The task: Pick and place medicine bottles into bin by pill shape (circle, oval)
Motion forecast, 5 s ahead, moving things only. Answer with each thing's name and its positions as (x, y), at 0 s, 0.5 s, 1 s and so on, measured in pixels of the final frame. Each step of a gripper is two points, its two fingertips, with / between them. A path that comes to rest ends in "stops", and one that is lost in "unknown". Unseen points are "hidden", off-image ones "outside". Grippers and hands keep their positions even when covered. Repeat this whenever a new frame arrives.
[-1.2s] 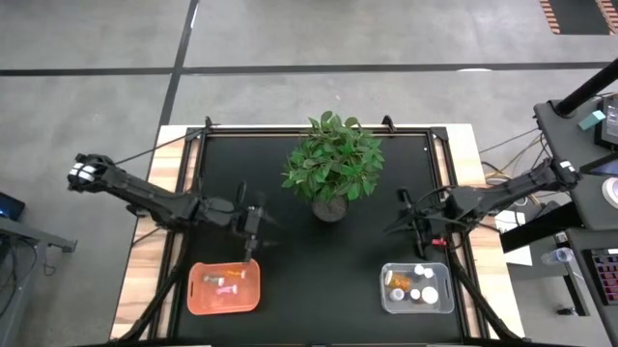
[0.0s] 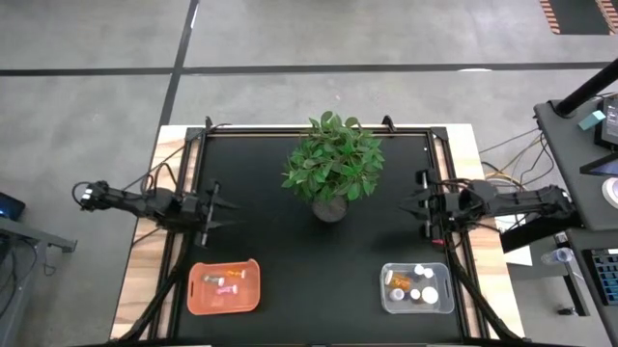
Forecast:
right gripper: (399, 208)/(400, 200) (398, 204)/(399, 198) (397, 201)/(398, 195) (396, 198)/(397, 193) (391, 200)/(392, 196) stops

